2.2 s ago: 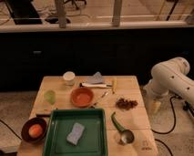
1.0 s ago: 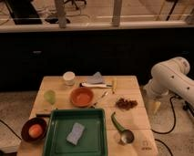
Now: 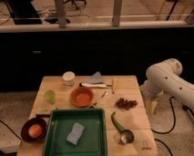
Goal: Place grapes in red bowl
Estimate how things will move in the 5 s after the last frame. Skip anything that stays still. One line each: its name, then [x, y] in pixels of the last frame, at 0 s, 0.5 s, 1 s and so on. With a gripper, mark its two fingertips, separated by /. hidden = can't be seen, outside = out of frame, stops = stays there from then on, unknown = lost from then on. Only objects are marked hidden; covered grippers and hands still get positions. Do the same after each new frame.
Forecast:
robot's right gripper: [148, 113]/[141, 92] [145, 113]/[137, 93] [143, 113]/[133, 94] [141, 113]/[131, 94] [140, 113]/[130, 95] [139, 113]/[129, 95] [139, 113]/[129, 96] [138, 114]/[128, 97] [138, 114]/[127, 98] [138, 115]/[127, 98] [138, 116]/[127, 100]

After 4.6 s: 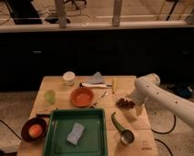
robot's right gripper: [138, 115]/[127, 99] [138, 116]/[127, 100] [137, 116]/[126, 100] [137, 116]/[127, 100] [138, 116]/[127, 100] [138, 116]/[127, 100] [138, 116]/[128, 100] [138, 114]/[129, 102] [138, 114]/[130, 101] [135, 109]/[132, 106] [135, 109]/[134, 107]

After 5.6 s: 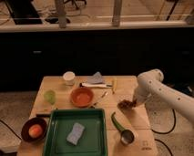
bunch of dark red grapes: [128, 104] [129, 102] [127, 100] [127, 99] [125, 98] [124, 97] [122, 97] [120, 95] [118, 95] [116, 94] [112, 94]
robot's right gripper: [136, 105]/[135, 104] [135, 100]/[134, 99] [134, 98]/[133, 97] [132, 97]/[131, 95] [131, 95]/[130, 94] [129, 94]/[128, 93] [127, 93]/[126, 92] [125, 92]/[124, 90] [123, 91]/[121, 89] [120, 90]/[118, 89] [117, 90]/[115, 89]

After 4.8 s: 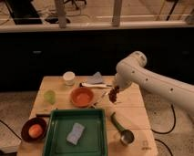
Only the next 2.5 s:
bunch of dark red grapes: [114, 94] [109, 94] [107, 94] [105, 93] [102, 91] [98, 90]
robot's right gripper: [118, 90]/[117, 89] [114, 90]/[112, 89] [112, 89]/[110, 89] [108, 88]/[106, 87] [104, 87]/[103, 86] [101, 86]/[100, 85]

